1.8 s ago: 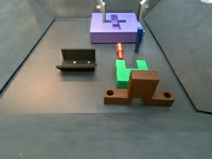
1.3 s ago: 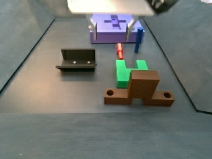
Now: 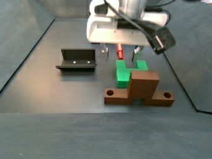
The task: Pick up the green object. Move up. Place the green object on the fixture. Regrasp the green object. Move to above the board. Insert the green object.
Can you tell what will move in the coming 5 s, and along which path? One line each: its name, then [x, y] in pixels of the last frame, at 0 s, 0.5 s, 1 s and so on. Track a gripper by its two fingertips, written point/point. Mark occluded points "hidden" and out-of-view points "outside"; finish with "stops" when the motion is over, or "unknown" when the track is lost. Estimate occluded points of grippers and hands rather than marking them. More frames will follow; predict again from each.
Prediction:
green U-shaped block: [132, 74] [132, 74] [133, 74] [133, 73] [132, 72] [132, 65] [130, 58] [119, 47] [106, 39] [95, 38] [88, 40]
gripper: [106, 60]/[131, 62] [107, 64]/[131, 65] [114, 66]/[124, 67] [114, 66]/[125, 66] [114, 64]/[124, 65] [111, 63]/[122, 64] [112, 51]/[123, 52] [99, 37]/[111, 38] [89, 28]/[101, 29] [80, 25]/[91, 27] [72, 25]/[83, 27]

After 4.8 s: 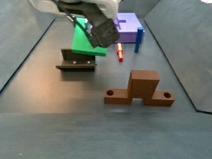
green U-shaped block: [90, 38] [85, 44] [79, 52] [79, 54] [78, 53] stops
gripper: [74, 25]/[86, 27] [69, 30]/[81, 32] [63, 39]/[74, 41] [58, 41]/[77, 43] [49, 44]/[74, 47] [54, 39]/[79, 43] [52, 26]/[76, 30] [47, 28]/[71, 31] [42, 29]/[69, 30] [39, 26]/[66, 30] [49, 33]/[76, 36]

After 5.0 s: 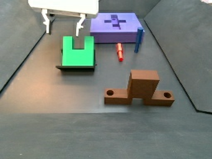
green U-shaped block: [78, 52] [78, 52] [78, 52] [78, 52] [78, 52] [78, 51] [77, 50] [76, 51] [72, 38] [69, 28] hidden
gripper: [49, 33]/[76, 36] [49, 34]/[76, 34] [51, 40]/[77, 39] [54, 46]/[78, 44] [55, 49]/[78, 47] [60, 50]/[74, 49] [61, 50]/[72, 49] [60, 50]/[71, 49] [60, 50]/[71, 49] [49, 17]/[61, 16] outside

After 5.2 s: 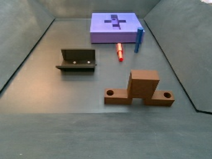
green U-shaped block: hidden hidden hidden hidden hidden [113, 1] [113, 5] [115, 10] [116, 11] [117, 12] [116, 15]
gripper: outside outside outside outside outside outside [100, 1]/[108, 1] [101, 7]/[109, 7] [105, 7]/[112, 7] [103, 10]/[111, 10] [104, 15]/[111, 15]

